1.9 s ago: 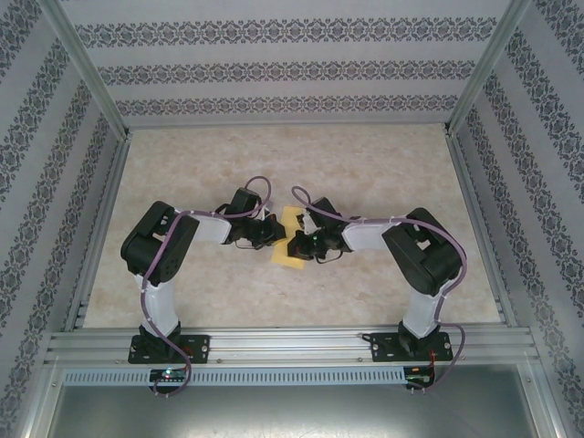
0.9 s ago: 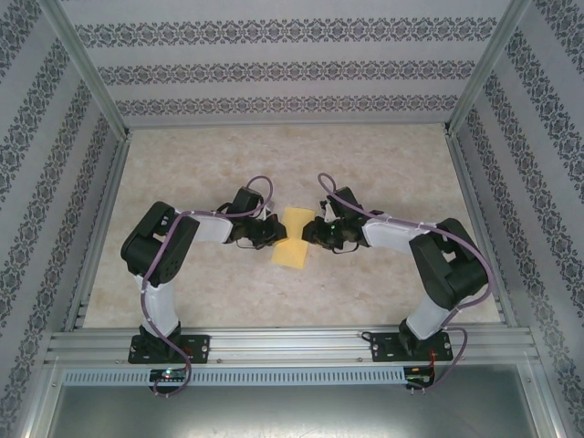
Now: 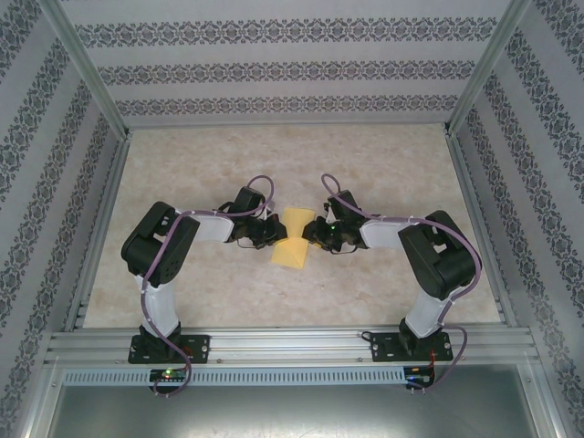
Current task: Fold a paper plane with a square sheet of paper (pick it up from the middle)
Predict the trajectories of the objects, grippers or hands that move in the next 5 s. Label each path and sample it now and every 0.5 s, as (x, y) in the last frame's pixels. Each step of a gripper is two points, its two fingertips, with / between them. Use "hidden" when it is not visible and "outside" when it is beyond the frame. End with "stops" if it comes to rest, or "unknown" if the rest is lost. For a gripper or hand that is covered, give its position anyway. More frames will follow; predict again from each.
yellow folded paper: (294, 237) (293, 237) (292, 237) (306, 237) (319, 236) (306, 242) (306, 239) (297, 237) stops
robot's left gripper: (287, 238)/(288, 238) (287, 238)/(288, 238) (287, 230)/(288, 230) (253, 204)/(256, 202) (214, 215)/(218, 213) (209, 218)/(214, 216) (240, 221)/(246, 219) (253, 223)/(258, 220) (281, 216)/(284, 215) (281, 226)/(284, 225) (282, 226)/(284, 226)
robot's right gripper: (303, 238)/(309, 242) (299, 237)/(304, 240) (302, 241)/(302, 241) (324, 202)/(324, 202) (326, 233)/(326, 233) (283, 246)/(297, 243) (309, 250)/(313, 251) (297, 255)/(300, 256) (298, 240)/(304, 244) (311, 248)/(319, 253) (307, 248)/(314, 252)

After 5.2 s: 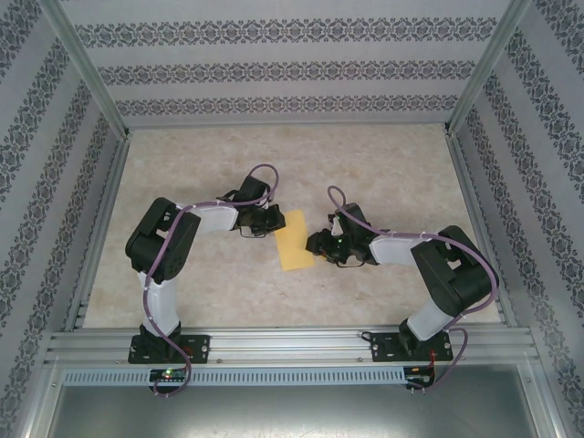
robot's left gripper: (282, 227)/(284, 226) (281, 227)/(282, 226) (282, 230)/(283, 230) (282, 233)/(284, 232) (274, 215)/(286, 216) (273, 234)/(289, 242) (282, 258)/(299, 274) (289, 264)/(304, 283) (287, 263)/(302, 284) (288, 261)/(302, 281) (295, 263)/(298, 267)
robot's right gripper: (307, 248)/(314, 253) (305, 248)/(312, 253) (301, 239)/(307, 244) (299, 237)/(299, 237) (303, 244)/(303, 244) stops

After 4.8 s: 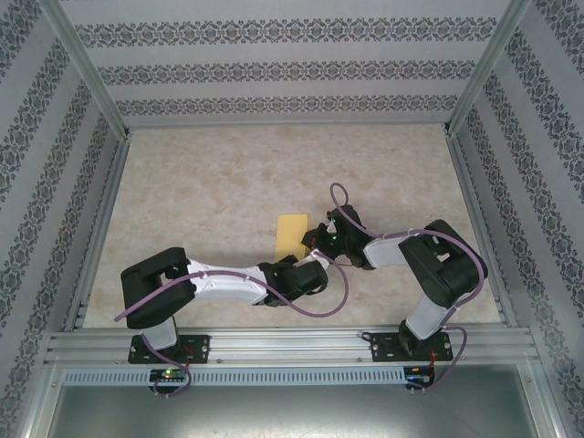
robot's left gripper: (294, 263)/(301, 273) (293, 260)/(293, 261) (287, 252)/(288, 253) (294, 260)/(295, 261) (292, 255)/(293, 255) (286, 250)/(287, 250) (289, 246)/(289, 246) (292, 250)/(293, 250) (290, 254)/(290, 254) stops
robot's right gripper: (301, 243)/(301, 243) (302, 242)/(302, 243) (309, 230)/(315, 236) (306, 223)/(307, 224) (301, 233)/(302, 233) stops

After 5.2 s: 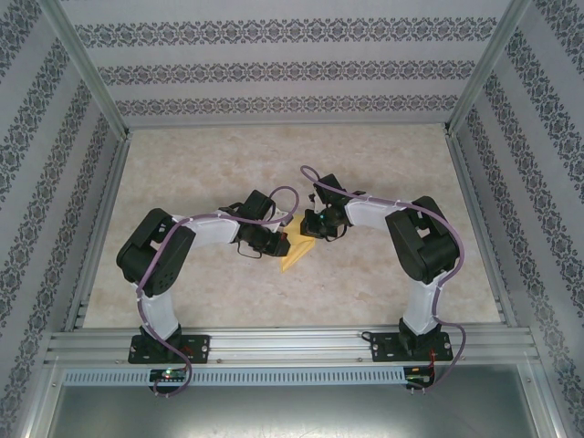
robot's right gripper: (304, 234)/(305, 235) (303, 234)/(305, 234) (303, 234)/(305, 234) (303, 233)/(305, 234) (313, 220)/(313, 220) (298, 257)/(298, 257) (288, 264)/(288, 264) stops

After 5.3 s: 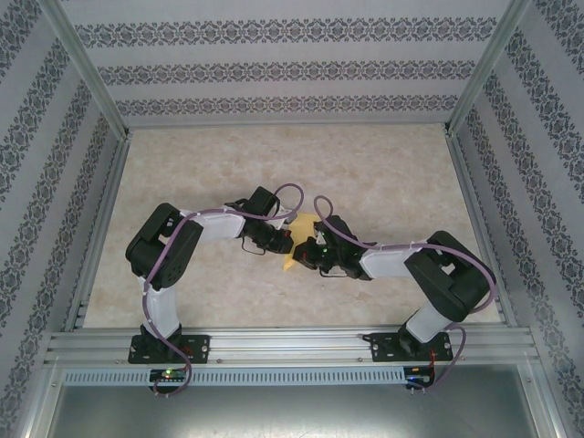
robot's right gripper: (293, 257)/(293, 257) (293, 260)/(293, 260) (296, 256)/(296, 256) (299, 257)/(299, 257) (303, 246)/(303, 246) (305, 251)/(305, 251) (309, 246)/(309, 246) (309, 237)/(309, 237) (313, 244)/(313, 244) (312, 236)/(312, 236) (314, 244)/(314, 244)

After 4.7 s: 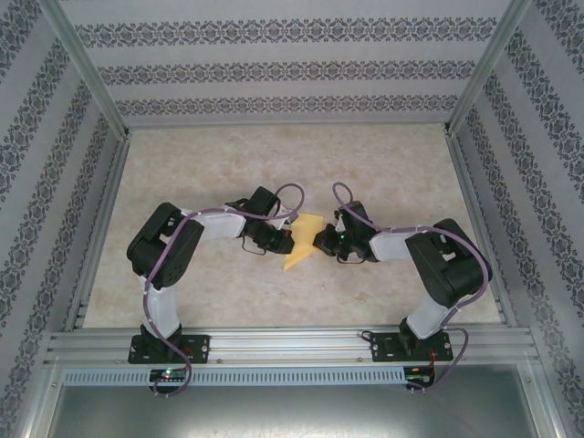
robot's left gripper: (292, 252)/(293, 252) (285, 246)/(295, 249) (281, 241)/(285, 242) (285, 248)/(289, 248) (292, 256)/(295, 256) (294, 263)/(296, 262) (289, 266)/(291, 266) (281, 273)/(283, 273) (293, 256)/(295, 256) (288, 265)/(289, 265) (288, 265)/(289, 265)
robot's right gripper: (314, 245)/(314, 245) (313, 241)/(313, 241) (305, 240)/(305, 240) (293, 246)/(293, 246) (298, 247)/(298, 247) (298, 247)/(298, 247) (298, 247)/(298, 247) (298, 247)/(298, 247) (298, 247)/(298, 247) (299, 248)/(299, 248) (293, 249)/(293, 249)

